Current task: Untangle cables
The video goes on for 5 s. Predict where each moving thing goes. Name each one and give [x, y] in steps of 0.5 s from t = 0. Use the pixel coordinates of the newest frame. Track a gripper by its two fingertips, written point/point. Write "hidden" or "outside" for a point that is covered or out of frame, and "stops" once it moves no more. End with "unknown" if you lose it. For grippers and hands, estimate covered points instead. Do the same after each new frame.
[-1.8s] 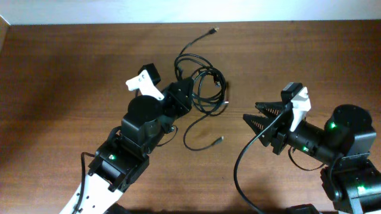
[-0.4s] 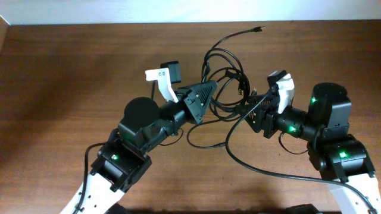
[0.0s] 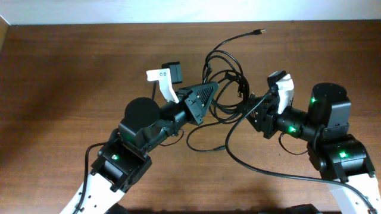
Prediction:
black cable with gold plugs: [223, 102] [226, 102] [220, 107] [210, 105] [195, 100] [207, 100] [221, 101] [212, 99] [221, 102] [233, 106] [239, 111]
long black USB cable: [227, 79] [227, 79] [217, 83] [204, 80] [186, 76] [201, 73] [218, 76] [203, 74] [217, 80] [237, 86] [246, 89]
short black looped cable: [230, 95] [230, 93] [223, 96] [212, 91] [195, 87] [209, 90] [224, 93] [212, 88] [221, 94] [235, 102] [242, 104]
robot's left gripper: [216, 84]/[216, 84] [216, 84]/[216, 84] [200, 84]/[200, 84] [188, 78]/[188, 78] [173, 73]/[173, 73] [193, 76]/[193, 76] [211, 79]/[211, 79] [195, 72]/[195, 72] [193, 71]/[193, 71] [225, 102]/[225, 102] [228, 105]/[228, 105]
robot's right gripper: [239, 106]/[245, 101] [242, 104]/[242, 103] [242, 103]/[242, 103] [245, 108]/[246, 107] [242, 111]/[249, 105] [236, 112]/[250, 101] [241, 107]/[243, 105] [241, 110]/[241, 110] [235, 115]/[248, 105] [242, 102]/[260, 93] [264, 94]/[291, 89]

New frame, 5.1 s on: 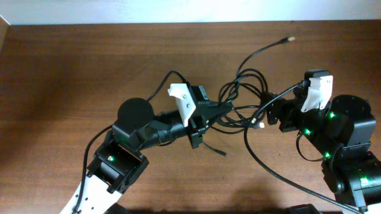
black cable with gold plugs: [240, 112] [240, 117] [240, 128] [238, 121] [225, 110] [233, 111] [233, 119] [236, 121] [243, 122] [250, 122] [248, 123]
long black USB cable: [248, 90] [251, 97] [255, 111] [249, 104] [238, 84] [246, 79] [247, 84] [245, 94] [245, 106] [244, 118] [243, 121]
short black looped cable: [243, 105] [243, 109] [246, 120] [244, 115] [232, 99] [240, 97] [240, 103] [240, 109] [242, 115] [244, 121] [242, 126]
robot's left gripper: [230, 106]/[230, 106] [234, 114]/[234, 114] [238, 123]/[238, 123] [233, 107]/[233, 107] [226, 91]/[226, 91] [227, 84]/[227, 84] [232, 91]/[232, 91] [222, 86]/[222, 86] [208, 85]/[208, 85] [181, 92]/[211, 99] [193, 89]/[221, 109]
robot's right gripper: [265, 93]/[292, 89] [269, 94]/[297, 91] [270, 93]/[298, 92] [271, 96]/[300, 95] [262, 107]/[292, 101] [250, 108]/[277, 99] [252, 100]/[255, 99] [257, 103]/[257, 103] [266, 102]/[266, 102] stops

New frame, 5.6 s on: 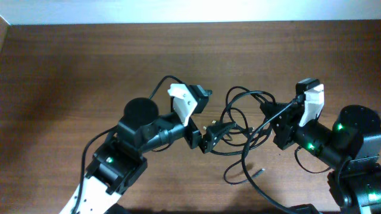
black cable with gold plugs: [246, 124] [244, 126] [241, 127] [237, 126] [234, 125] [233, 124] [234, 124] [234, 126] [233, 131] [231, 129] [235, 132]
long black USB cable: [241, 125] [236, 128] [233, 130] [232, 131] [234, 131] [238, 130] [241, 130] [241, 134] [233, 140] [231, 140] [226, 142]
short black looped cable: [240, 132] [237, 136] [235, 139] [234, 141] [235, 141] [239, 140] [242, 142] [243, 147] [238, 151] stops
robot's left gripper: [212, 93]/[233, 123] [219, 105]/[219, 105] [193, 90]/[203, 95] [184, 89]/[214, 105] [178, 103]/[207, 119] [181, 107]/[209, 122] [188, 103]/[215, 119] [201, 94]/[227, 114] [201, 98]/[224, 116] [176, 94]/[179, 95] [174, 94]/[192, 100]
robot's right gripper: [263, 104]/[264, 104] [262, 105]/[262, 105] [261, 108]/[261, 108] [255, 109]/[255, 109] [256, 105]/[256, 104] [256, 101]/[256, 101] [259, 101]/[260, 101] [256, 104]/[256, 104] [251, 108]/[252, 108] [251, 109]/[251, 109] [257, 107]/[263, 104]

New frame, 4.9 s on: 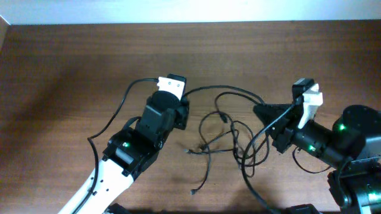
black cable with gold plugs: [230, 127] [252, 152] [252, 152] [252, 152] [252, 152] [252, 153] [250, 148] [244, 117] [242, 82] [252, 72] [263, 74]
long black USB cable: [229, 140] [214, 150] [214, 150] [214, 150] [214, 150] [214, 150] [213, 148] [214, 132] [215, 118] stops
short black looped cable: [239, 149] [241, 163] [241, 163] [241, 163] [241, 163] [241, 164] [238, 161] [238, 147] [239, 135] [241, 136] [245, 137]
robot's left gripper: [171, 93]/[186, 97] [178, 97]/[201, 105] [173, 98]/[204, 109] [154, 104]/[186, 106] [144, 109]/[176, 108] [143, 112]/[175, 111] [143, 112]/[175, 111] [143, 112]/[175, 111] [143, 112]/[175, 111] [143, 112]/[175, 111] [147, 113]/[179, 113]
robot's right gripper: [256, 107]/[257, 106] [249, 109]/[267, 107] [246, 135]/[272, 134] [232, 150]/[257, 147] [231, 168]/[249, 165] [236, 173]/[248, 170] [241, 173]/[241, 173] [242, 102]/[242, 102] [250, 52]/[250, 52] outside outside

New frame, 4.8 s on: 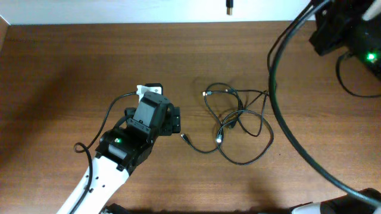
black cable with gold plugs: [262, 74] [264, 76] [267, 78] [269, 78] [270, 78] [278, 69] [310, 71] [347, 77] [370, 81] [372, 84] [374, 94]
long black USB cable: [218, 117] [218, 117] [218, 117] [218, 117] [218, 117] [217, 114] [200, 110] [180, 106] [168, 104] [171, 104] [173, 105]
short black looped cable: [245, 137] [245, 137] [245, 137] [245, 137] [245, 137] [245, 137] [227, 133] [205, 129] [191, 127] stops
robot's left gripper: [143, 112]/[175, 111] [164, 113]/[194, 117] [222, 117]/[248, 131] [252, 124]/[276, 140] [245, 120]/[266, 131] [235, 127]/[235, 127] [190, 114]/[190, 114] [168, 113]/[168, 113] [175, 96]/[175, 96] [185, 102]/[185, 102] [186, 102]/[186, 102]
robot's right gripper: outside outside outside outside outside [329, 4]/[329, 4] [350, 7]/[350, 7] outside outside outside outside

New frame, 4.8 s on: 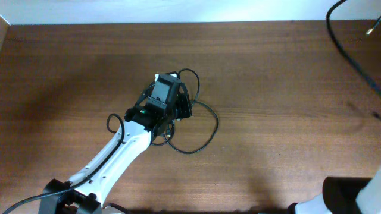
black cable with gold plugs: [374, 86] [375, 105] [374, 120] [369, 117] stops
long black USB cable: [173, 105] [173, 105] [173, 105] [174, 104] [175, 101] [177, 99] [171, 93] [164, 91] [158, 89] [159, 89] [162, 93]
robot's left gripper: [186, 102]/[186, 102] [185, 103]/[185, 103] [186, 104]/[186, 104] [186, 104]/[186, 104] [186, 104]/[186, 104] [188, 85]/[188, 85] [182, 84]/[182, 84] [158, 68]/[158, 68] [158, 54]/[158, 54] [166, 54]/[166, 54] [166, 52]/[166, 52]
robot's right gripper: outside outside outside outside outside [317, 40]/[336, 43] [269, 45]/[293, 34] [223, 67]/[241, 43] [202, 81]/[210, 50] [188, 88]/[193, 57] [188, 74]/[188, 73]

